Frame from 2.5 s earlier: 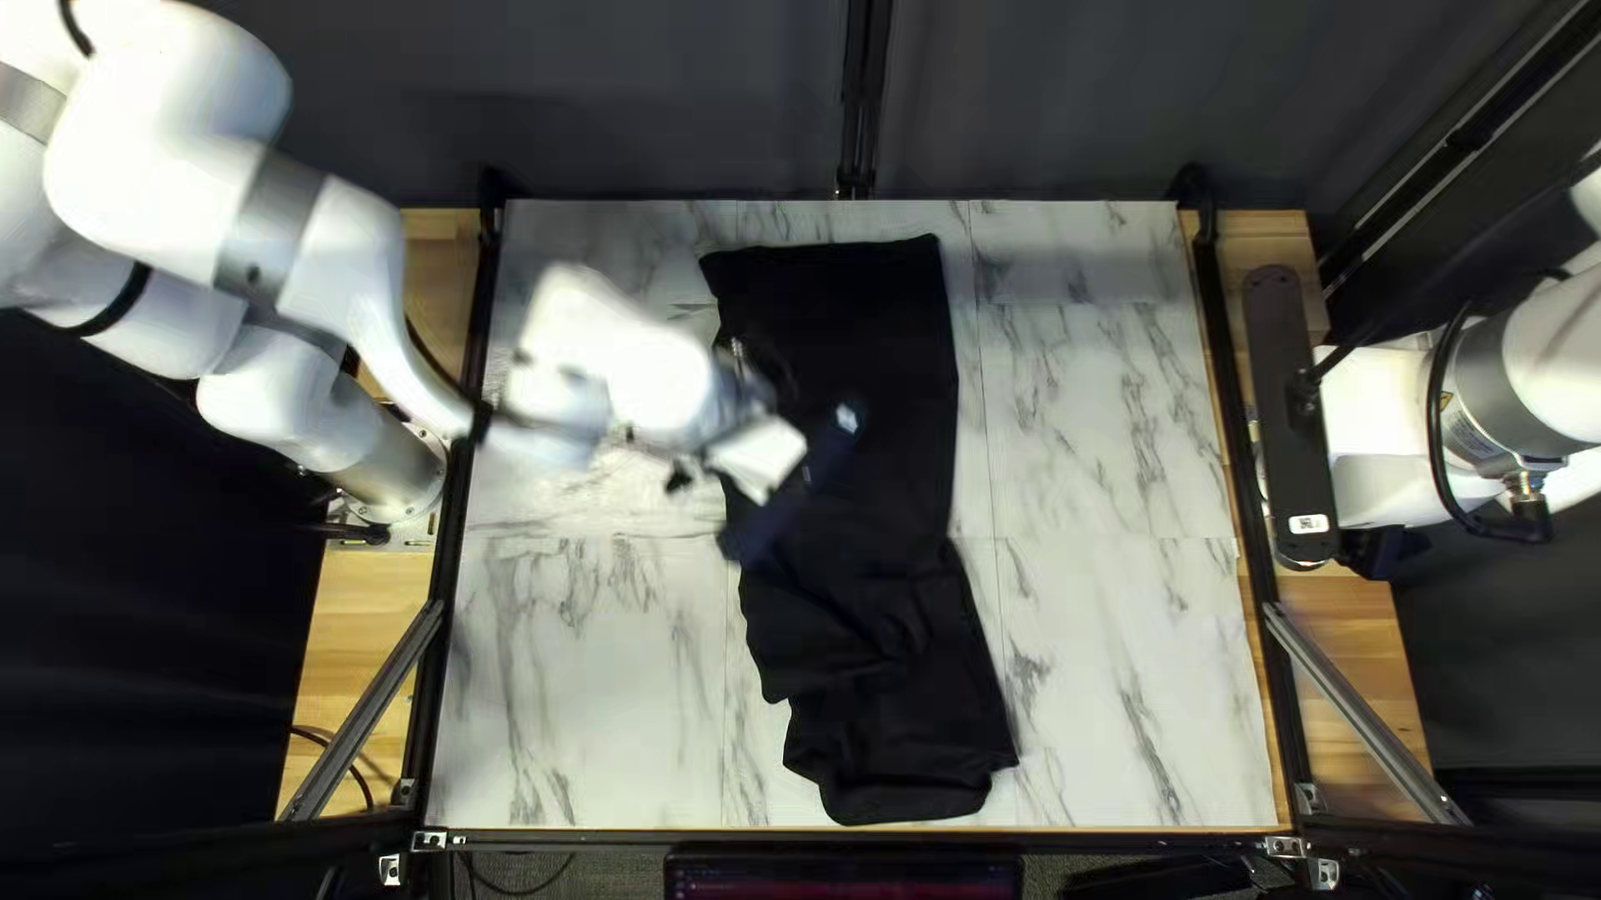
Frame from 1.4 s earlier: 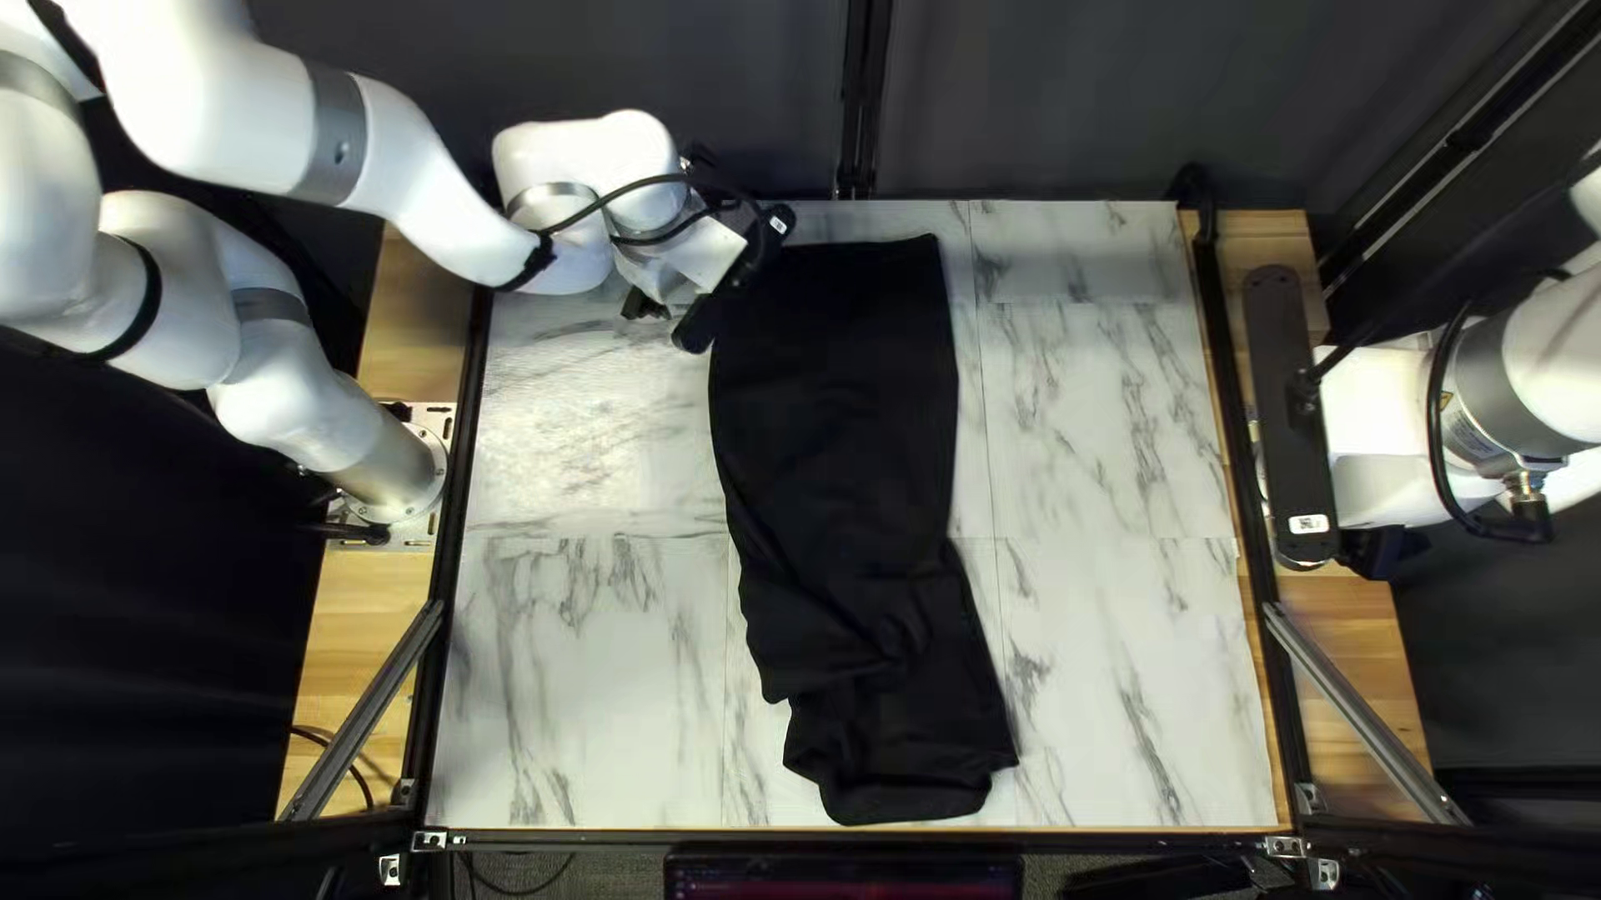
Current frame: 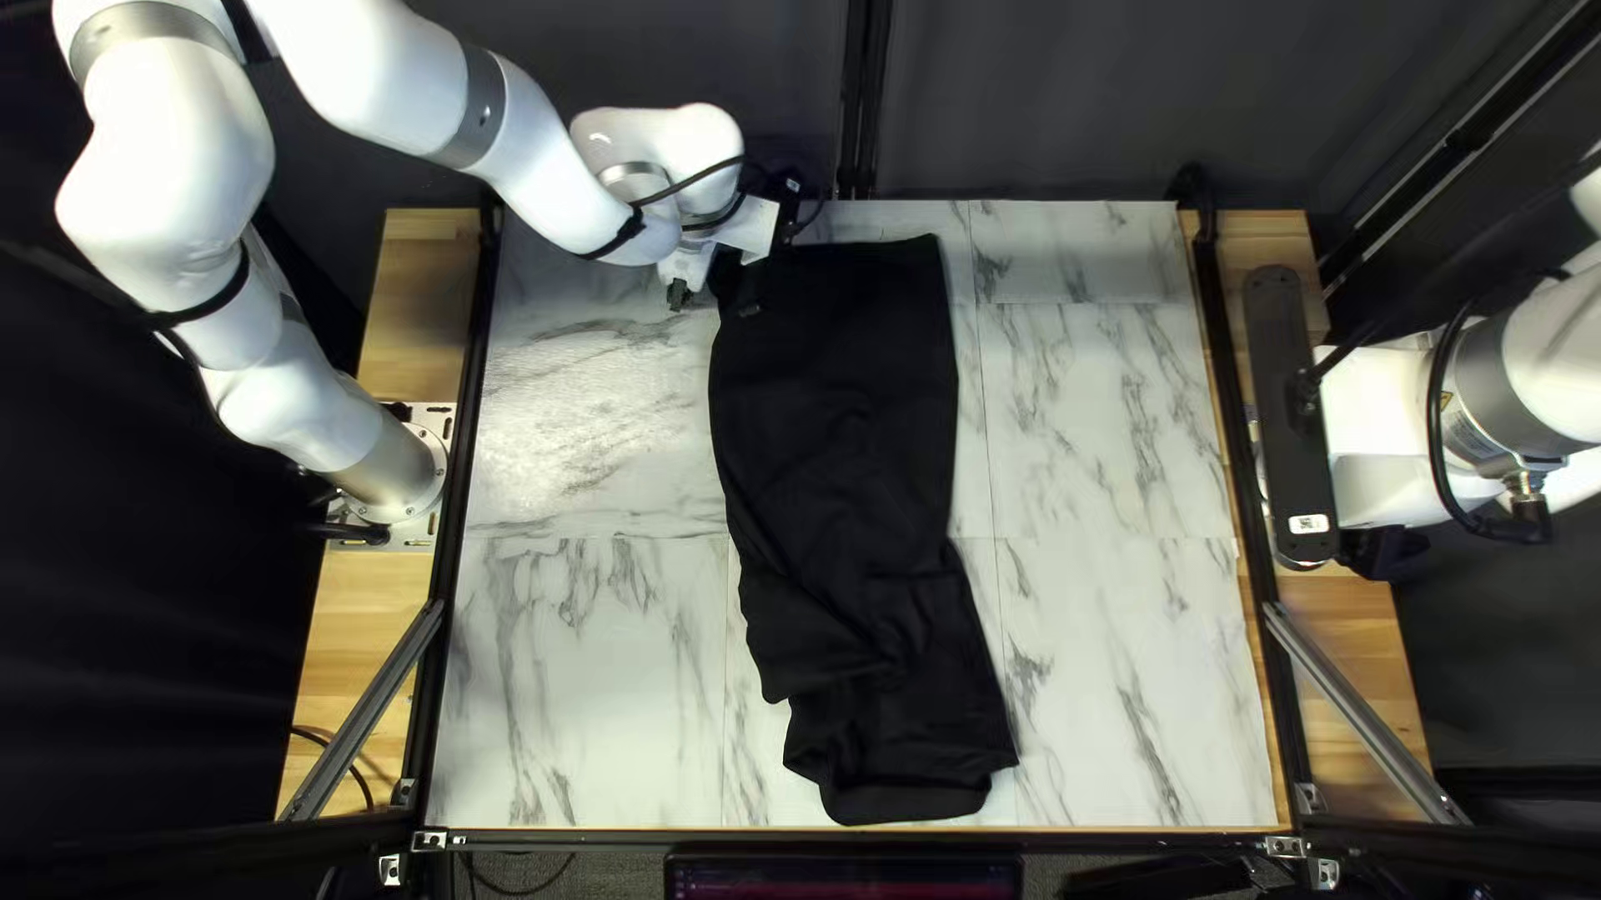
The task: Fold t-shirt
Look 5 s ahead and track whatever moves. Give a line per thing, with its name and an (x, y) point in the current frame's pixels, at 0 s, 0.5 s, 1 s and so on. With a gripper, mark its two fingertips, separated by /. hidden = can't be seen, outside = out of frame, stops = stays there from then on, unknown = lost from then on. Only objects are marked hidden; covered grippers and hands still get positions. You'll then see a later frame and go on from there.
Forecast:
left gripper: (678, 305)/(740, 267) (690, 285)/(745, 258) (689, 294)/(745, 260) (688, 295)/(745, 260) (685, 292)/(735, 260) (693, 297)/(738, 265) (701, 290)/(729, 270) (709, 282)/(722, 274) (744, 267)/(756, 260) (778, 252)/(791, 246) (813, 238)/(825, 232)

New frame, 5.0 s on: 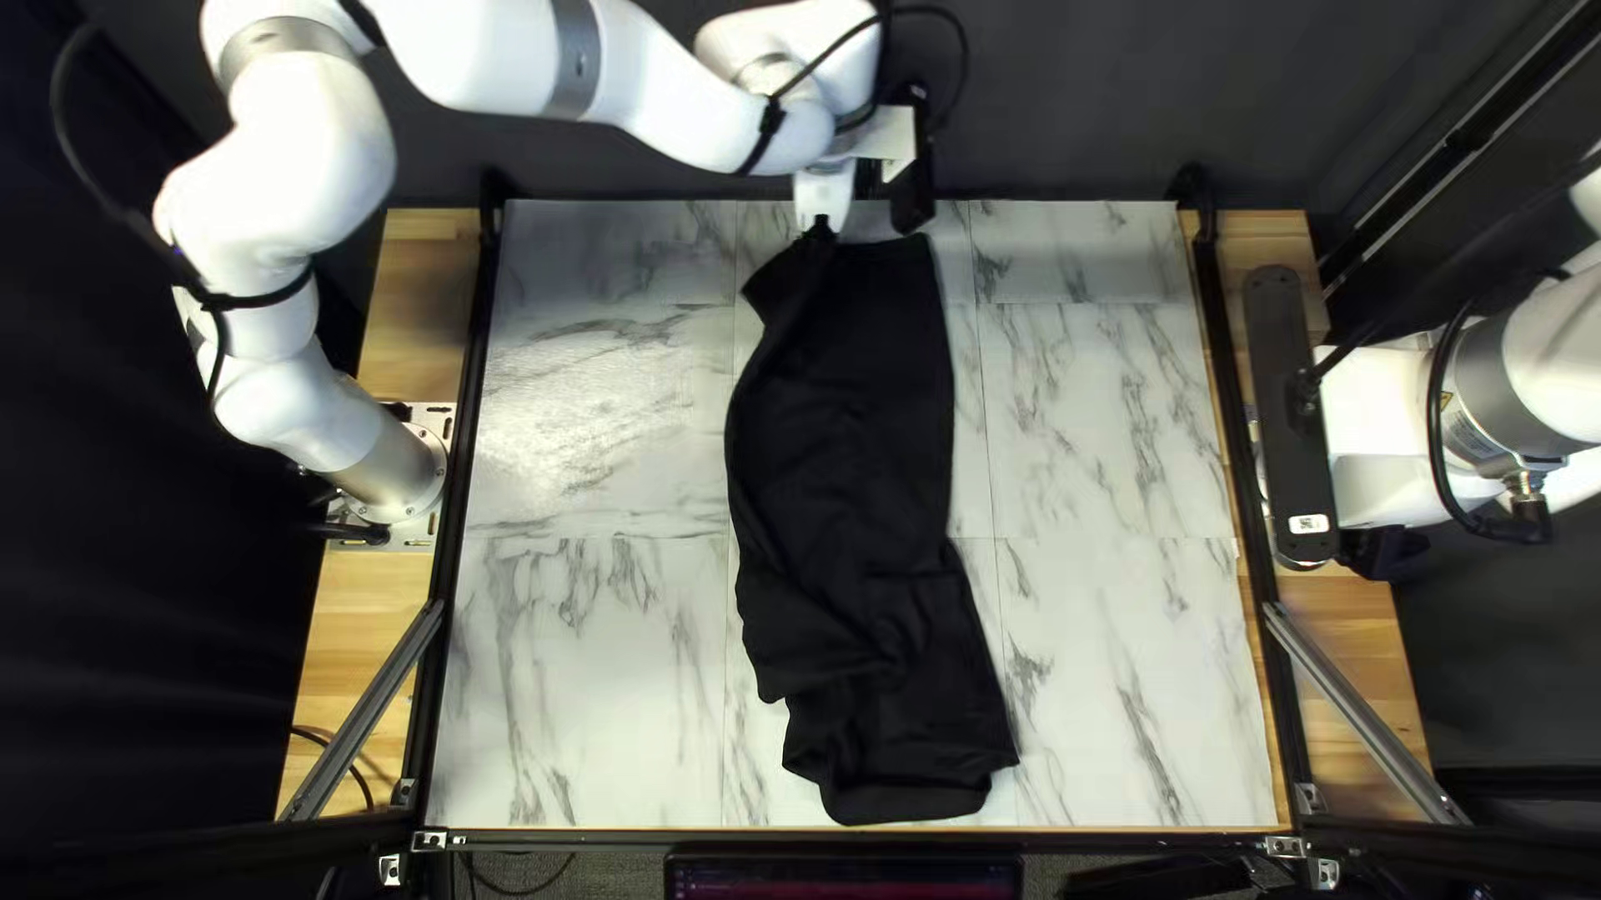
left gripper: (813, 238)/(825, 232) (782, 273)/(816, 254) (750, 309)/(807, 276) (723, 392)/(787, 353) (720, 460)/(783, 420) (731, 474)/(780, 442) (747, 476)/(784, 452) (776, 469)/(807, 448) (805, 463)/(831, 445) (765, 458)/(828, 419) (703, 504)/(773, 461)

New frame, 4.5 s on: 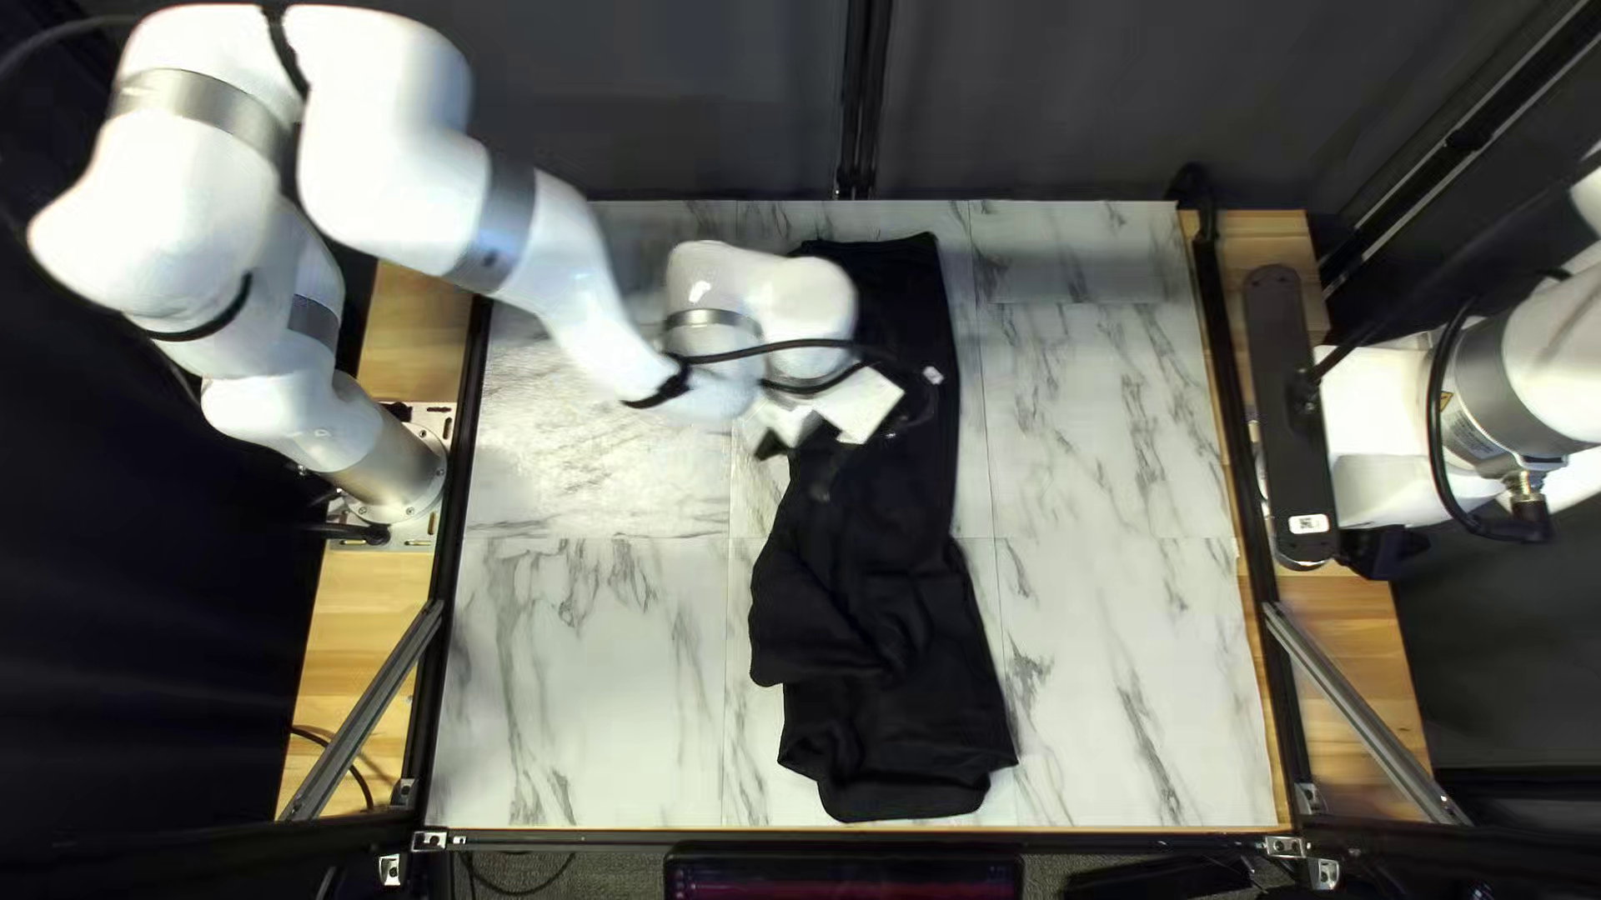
left gripper: (763, 457)/(828, 418) (700, 506)/(770, 463) (695, 517)/(765, 475) (729, 576)/(803, 537) (741, 578)/(816, 540) (747, 579)/(820, 541) (756, 583)/(831, 550) (767, 581)/(838, 555) (784, 575)/(823, 560) (797, 576)/(812, 570) (818, 584)/(831, 579)

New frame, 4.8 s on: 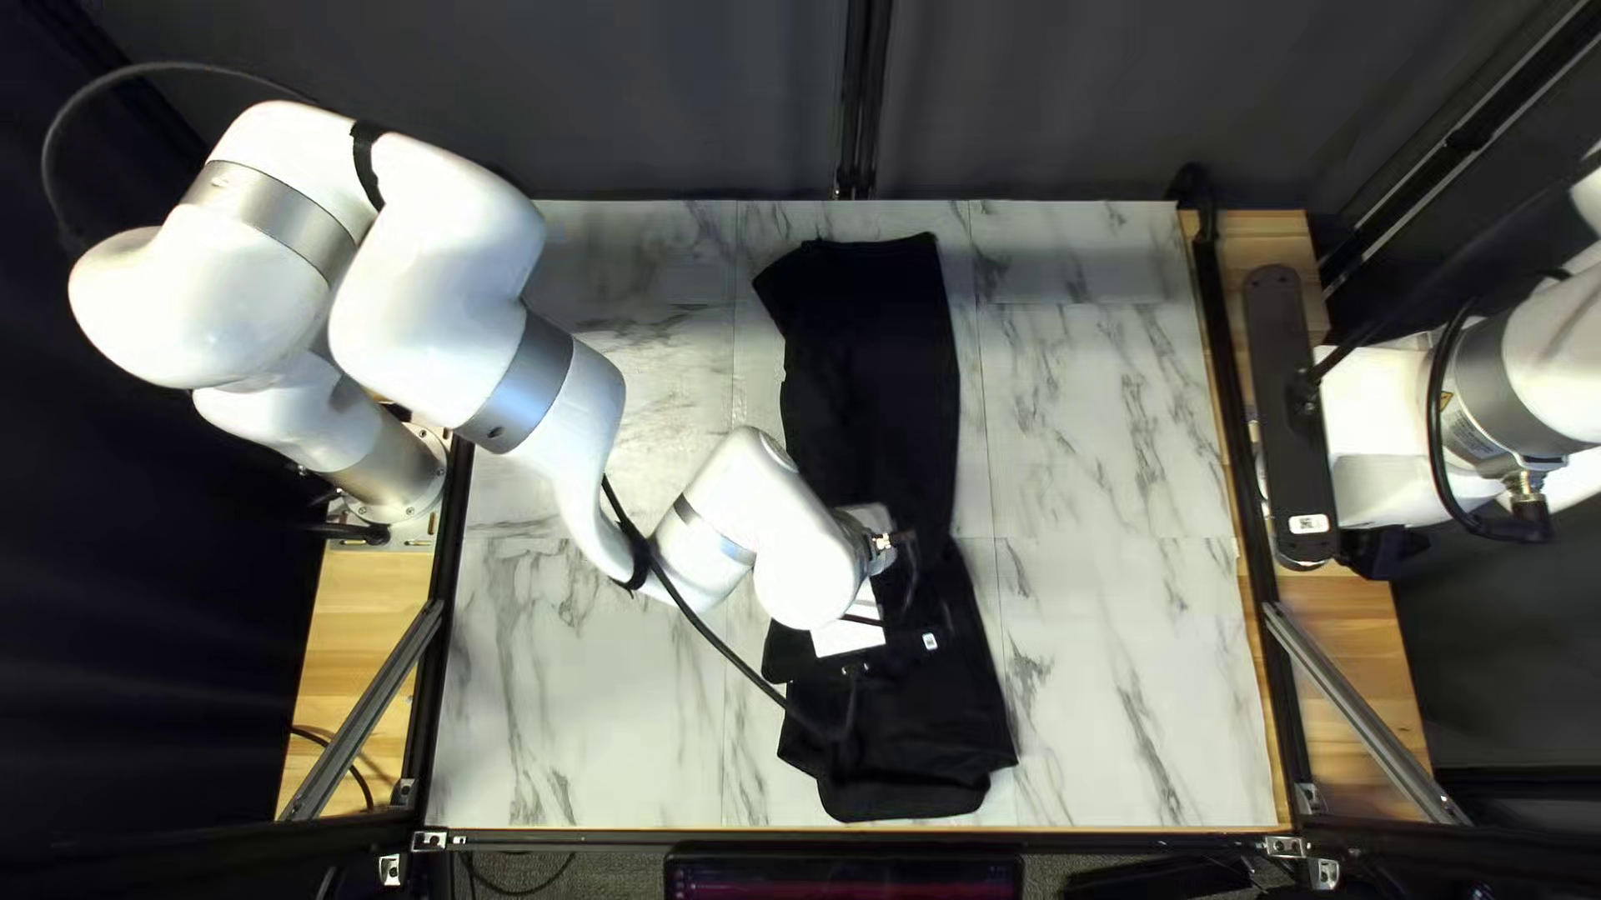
left gripper: (800, 580)/(813, 575) (836, 587)/(849, 582) (842, 586)/(884, 580) (848, 585)/(918, 578) (838, 501)/(918, 488) (818, 370)/(898, 348) (804, 301)/(883, 274) (796, 289)/(872, 260) (789, 292)/(864, 262) (792, 292)/(859, 265) (821, 279)/(837, 272)

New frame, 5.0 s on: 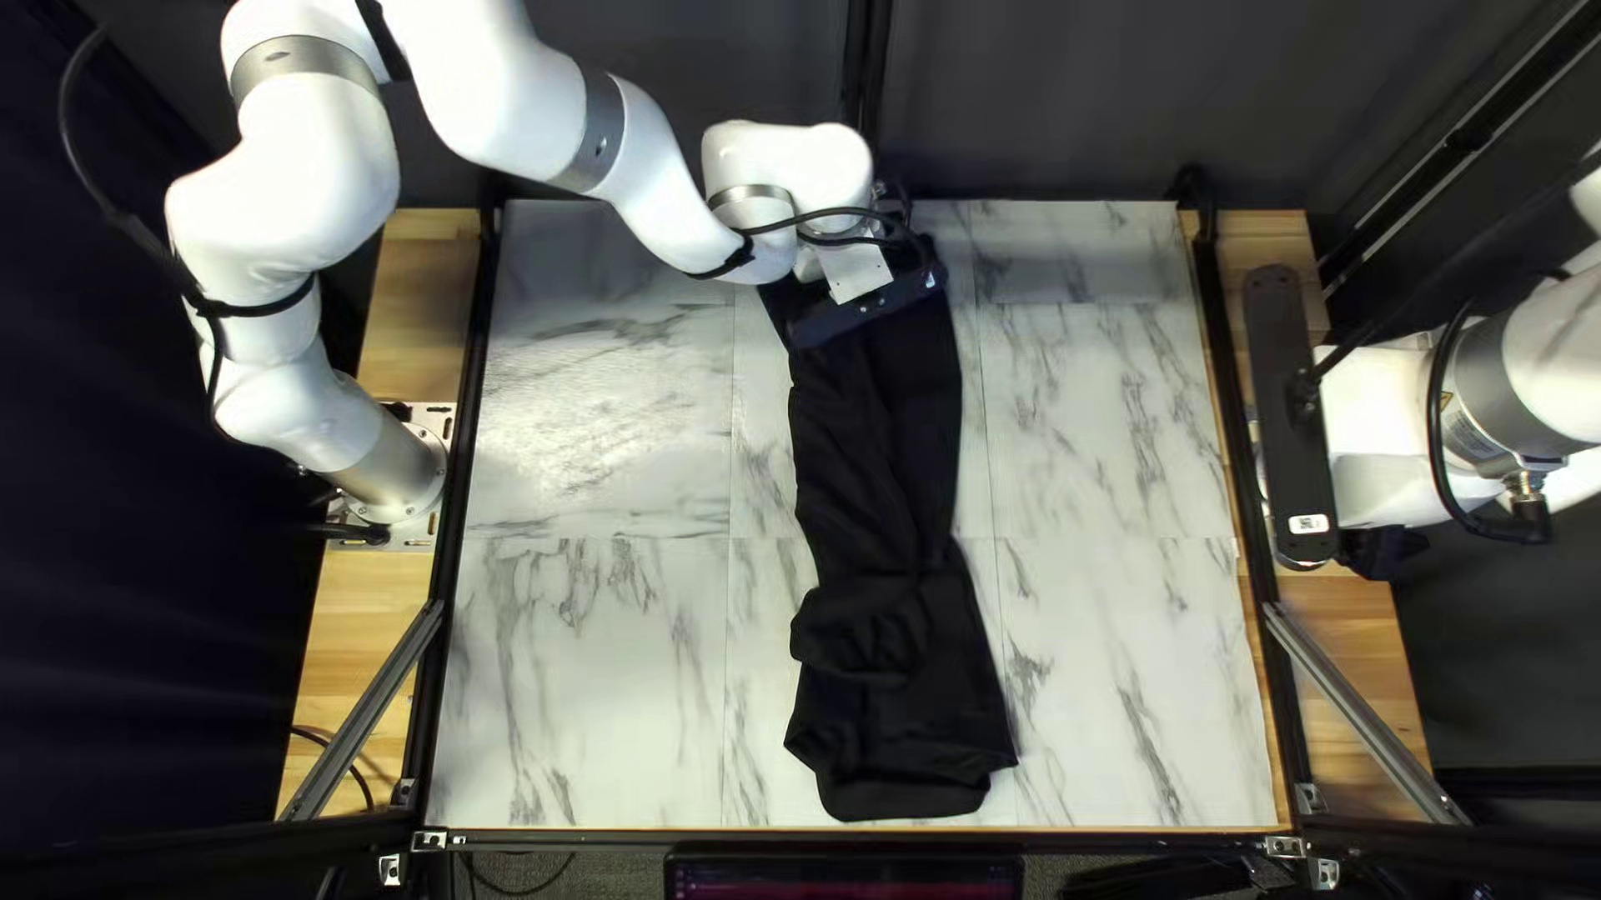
left gripper: (823, 277)/(836, 273) (826, 277)/(838, 273) (821, 278)/(840, 270) (793, 279)/(837, 261) (765, 280)/(833, 252) (748, 294)/(822, 260) (759, 330)/(834, 293) (756, 351)/(829, 307) (785, 330)/(810, 314) (768, 321)/(785, 310) (747, 315)/(761, 304)

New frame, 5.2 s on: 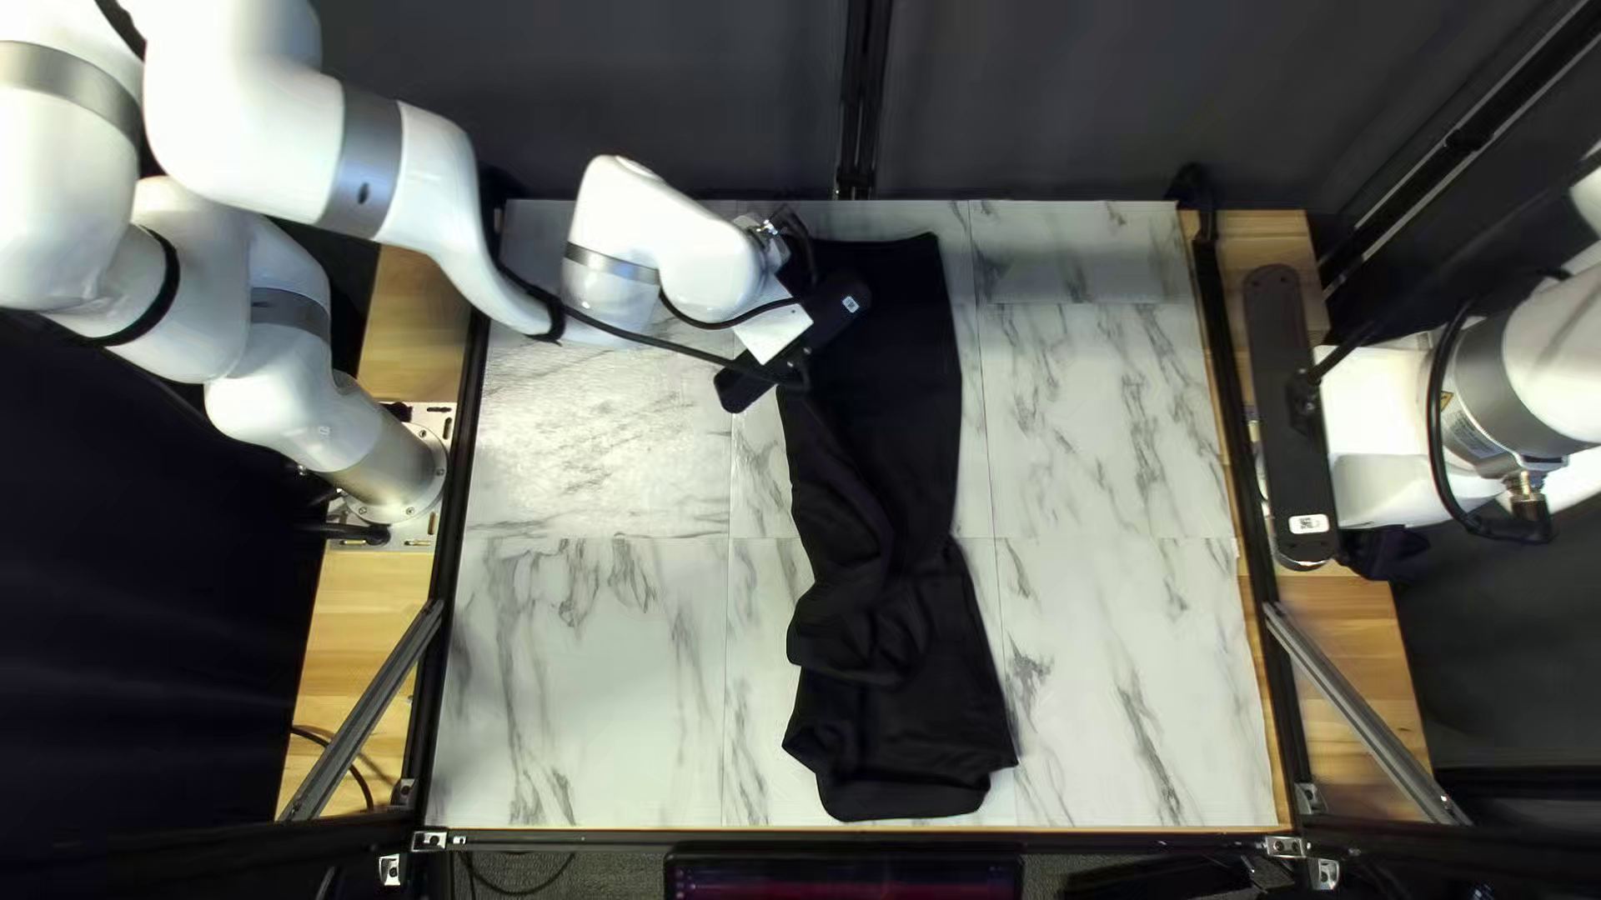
left gripper: (740, 312)/(753, 302) (736, 306)/(749, 296) (732, 299)/(745, 289) (728, 293)/(741, 283) (793, 286)/(805, 276) (810, 281)/(823, 271) (781, 278)/(793, 268) (751, 276)/(764, 266) (789, 272)/(802, 262) (832, 268)/(845, 258) (841, 265)/(853, 255)

